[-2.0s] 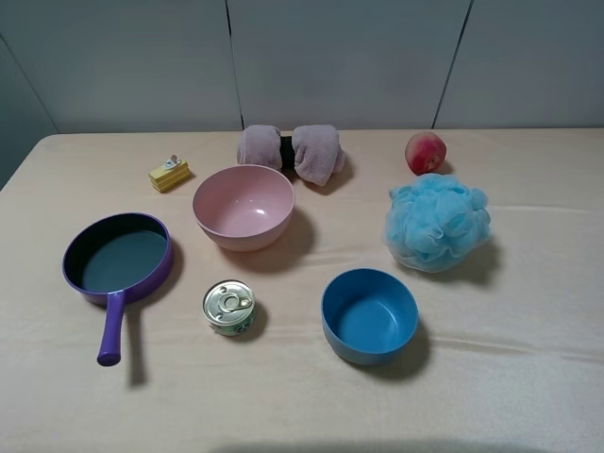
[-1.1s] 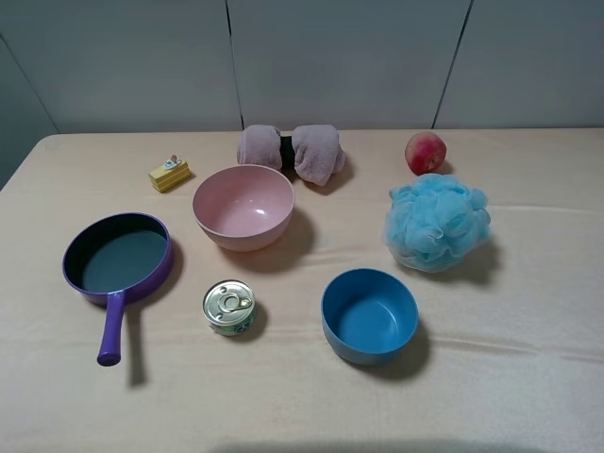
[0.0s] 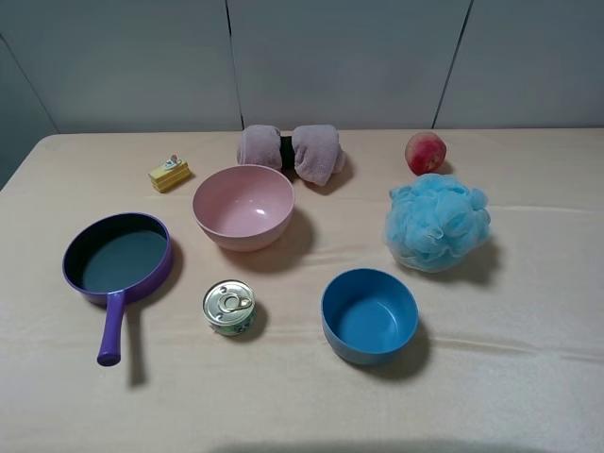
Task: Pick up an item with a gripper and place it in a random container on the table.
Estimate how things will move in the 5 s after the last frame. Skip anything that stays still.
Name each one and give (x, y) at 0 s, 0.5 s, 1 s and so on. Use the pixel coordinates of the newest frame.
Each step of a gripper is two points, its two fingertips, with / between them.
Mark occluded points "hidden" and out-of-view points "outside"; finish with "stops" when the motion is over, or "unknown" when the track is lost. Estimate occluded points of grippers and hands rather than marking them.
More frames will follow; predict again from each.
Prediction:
black robot gripper: outside outside (571, 251)/(602, 175) (487, 270)/(525, 189) (388, 292)/(432, 207) (303, 310)/(349, 223) (257, 318)/(292, 234) (225, 327)/(256, 249) (203, 335)/(234, 261) (193, 338)/(227, 267) (188, 337)/(225, 270)

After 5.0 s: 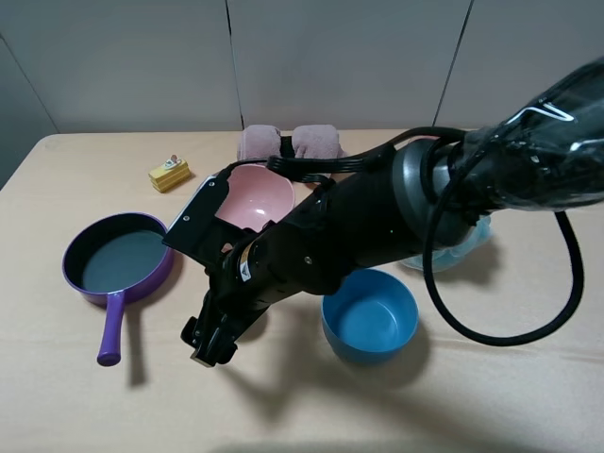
small pull-tab tin can: hidden (229, 308) (229, 308) (229, 308) (229, 308) (229, 308) (229, 308) (228, 311) (229, 311) (227, 296) (237, 273)
black robot gripper: (188, 337)/(225, 270) (186, 332)/(223, 266) (189, 332)/(226, 266) (196, 338)/(230, 273) (198, 341)/(232, 276) (199, 342)/(234, 279) (202, 340)/(235, 283) (211, 332)/(239, 294) (213, 333)/(241, 294) (211, 320)/(238, 280) (221, 296)/(248, 256)

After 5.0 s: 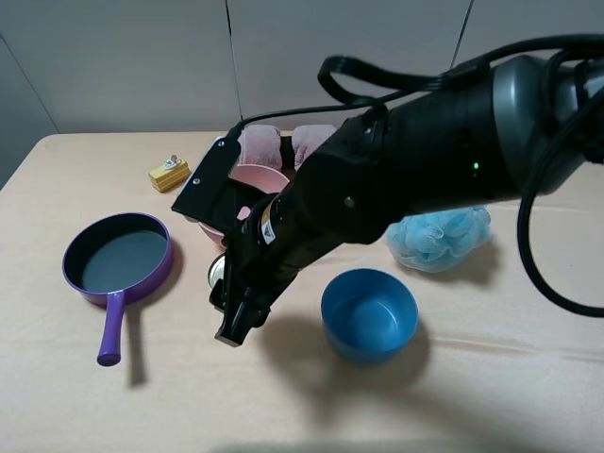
small pull-tab tin can: (236, 278) (249, 208) (263, 148) (240, 150) (238, 179) (240, 192) (242, 206) (243, 213) stops
black robot gripper: (220, 302)/(247, 261) (231, 224)/(260, 193) (249, 157)/(274, 137) (227, 161)/(251, 139) (226, 189)/(249, 168) (229, 202)/(251, 181) (232, 216)/(253, 194) (232, 224)/(254, 201) (229, 223)/(255, 198) (224, 218)/(257, 190) (223, 214)/(250, 181)

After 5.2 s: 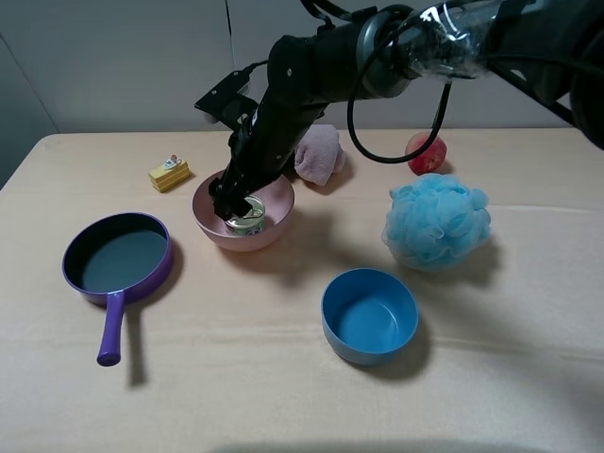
black robot gripper: (223, 212)/(247, 177) (236, 187)/(260, 154) (297, 181)/(324, 147) (358, 175)/(389, 141) (419, 170)/(453, 135) (503, 224)/(589, 162) outside outside outside outside outside

